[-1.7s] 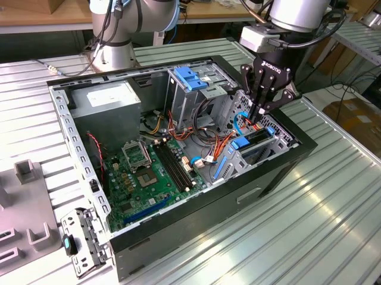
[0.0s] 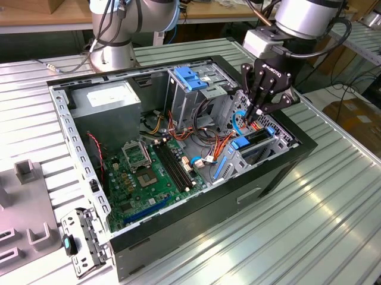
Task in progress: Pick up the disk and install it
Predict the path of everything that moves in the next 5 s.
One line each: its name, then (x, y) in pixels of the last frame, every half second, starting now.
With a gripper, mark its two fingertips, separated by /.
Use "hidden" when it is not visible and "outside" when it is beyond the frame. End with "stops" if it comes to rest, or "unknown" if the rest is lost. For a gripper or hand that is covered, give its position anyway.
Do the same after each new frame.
gripper: (251, 117)/(253, 119) (252, 118)/(254, 120) (254, 120)/(256, 122) (254, 123)/(256, 125) (255, 126)/(257, 127) stops

